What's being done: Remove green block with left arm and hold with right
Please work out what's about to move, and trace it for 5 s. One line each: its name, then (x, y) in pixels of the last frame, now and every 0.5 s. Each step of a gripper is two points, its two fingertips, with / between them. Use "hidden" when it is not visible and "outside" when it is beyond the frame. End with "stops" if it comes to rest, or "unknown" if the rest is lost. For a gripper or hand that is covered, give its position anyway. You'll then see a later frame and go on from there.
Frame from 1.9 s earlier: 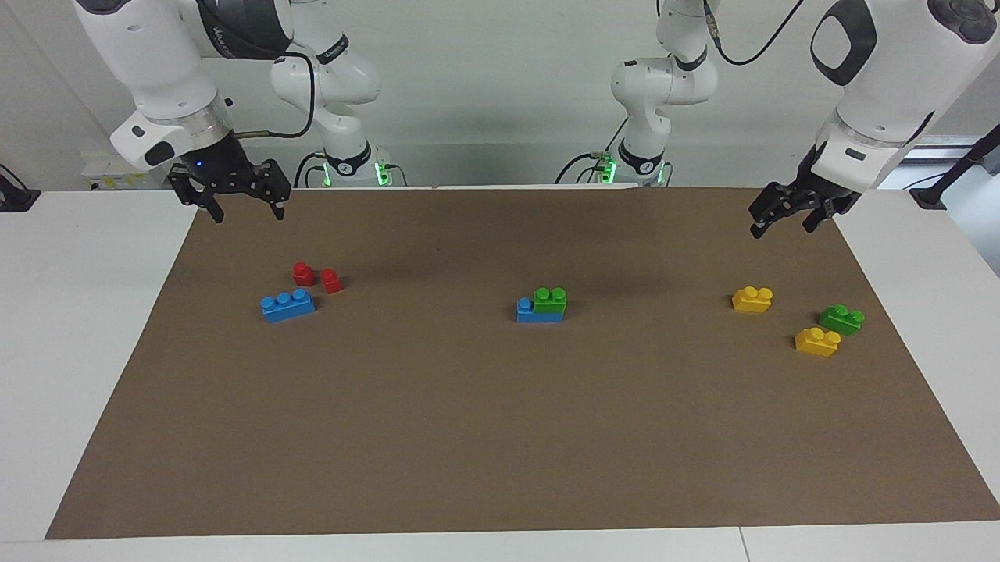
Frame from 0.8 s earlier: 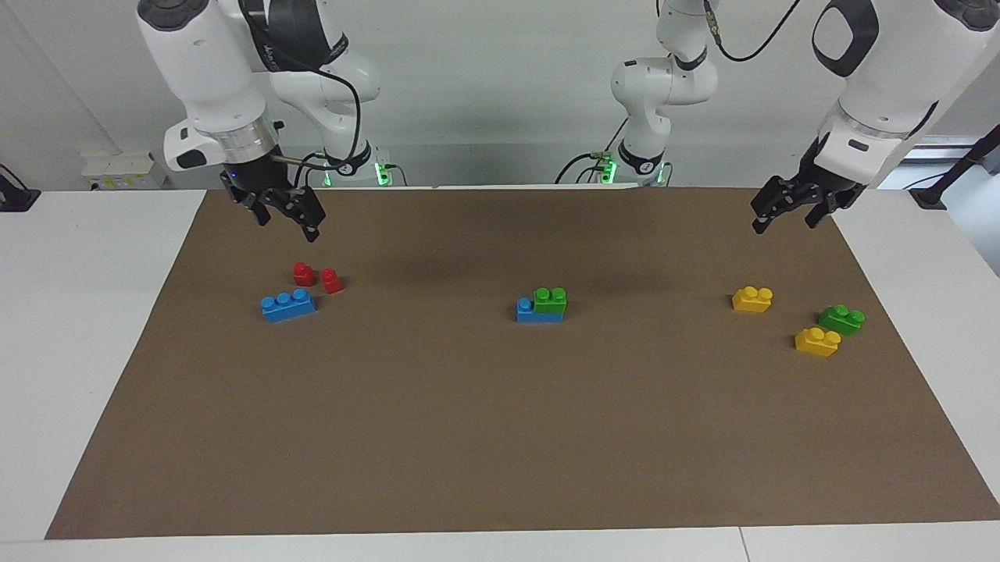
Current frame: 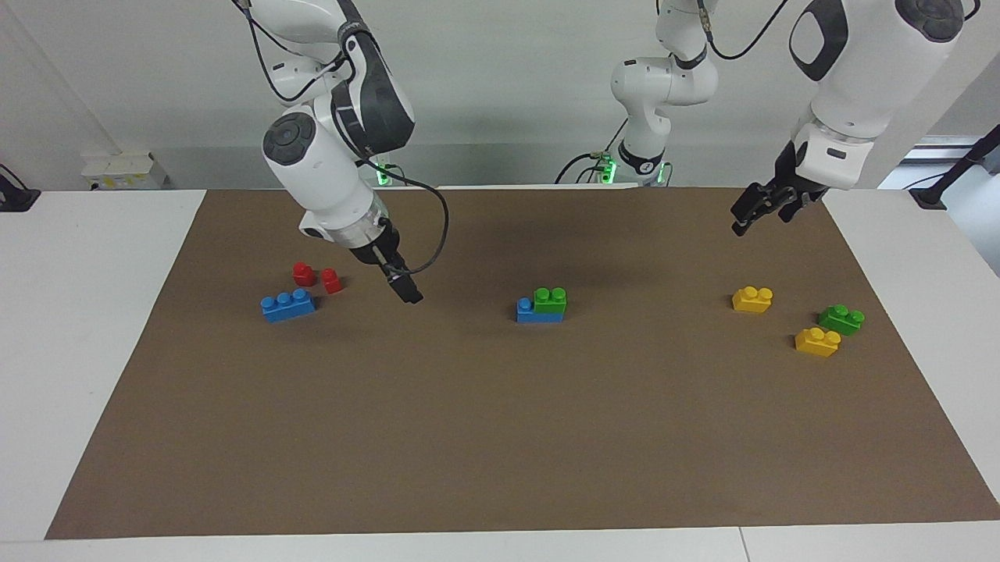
green block: (550, 300) (550, 300) (550, 300) (550, 300) (550, 300) (550, 300) (549, 299) (548, 298) (548, 297) (552, 294) (579, 284)
robot's left gripper: (741, 231)/(783, 218) (685, 239)/(714, 214) (669, 252)/(675, 219) (608, 263)/(602, 228) (570, 286)/(559, 252) (561, 301)/(549, 267) (560, 310)/(547, 277) (564, 313)/(550, 280) (563, 311)/(554, 288) (561, 307)/(557, 295) (591, 292)/(587, 280)
robot's right gripper: (401, 266)/(418, 299) (444, 273)/(452, 310) (480, 285)/(486, 322) (496, 287)/(503, 323) (511, 289)/(517, 324) (517, 292)/(522, 327) (524, 299)/(527, 322) (525, 305)/(527, 317) stops

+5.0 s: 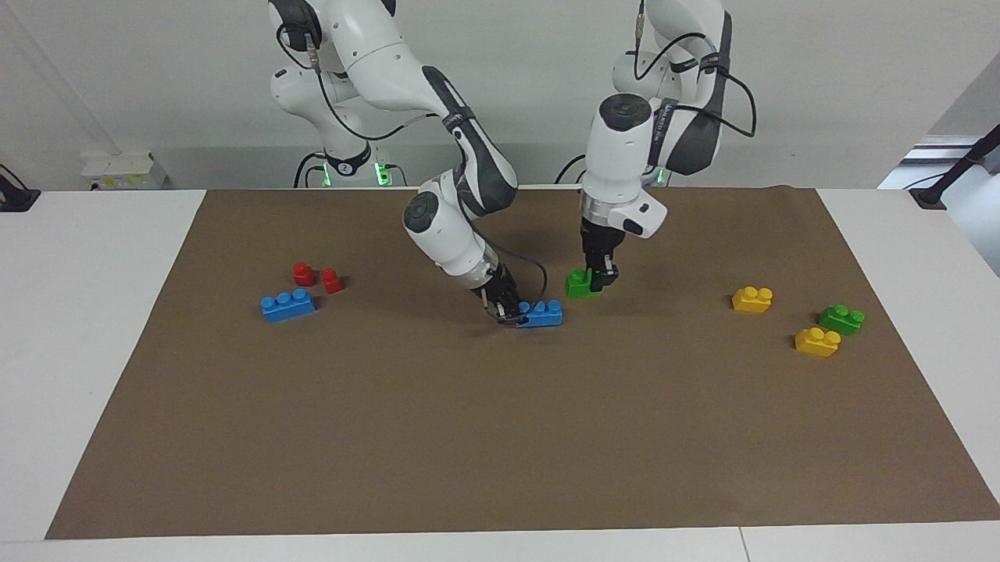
green block: (583, 283) (667, 294) (730, 305) (745, 343) (747, 354) stops
long blue block: (539, 314) (475, 325) (347, 331) (336, 334) stops
robot's left gripper: (597, 291)/(593, 279) (684, 306)/(682, 292) (743, 317)/(744, 305) (759, 355)/(760, 343) (760, 367)/(763, 355) (756, 373)/(767, 346) (779, 350)/(799, 322) (780, 274)/(823, 260) (768, 220)/(819, 214) stops
robot's right gripper: (523, 309)/(525, 322) (454, 323)/(456, 337) (329, 329)/(330, 343) (321, 332)/(321, 345) (318, 331)/(319, 351) (293, 307)/(297, 343) (263, 247)/(298, 266) (261, 214)/(316, 218) (237, 226)/(292, 228) (228, 226)/(283, 228) (225, 227)/(281, 227)

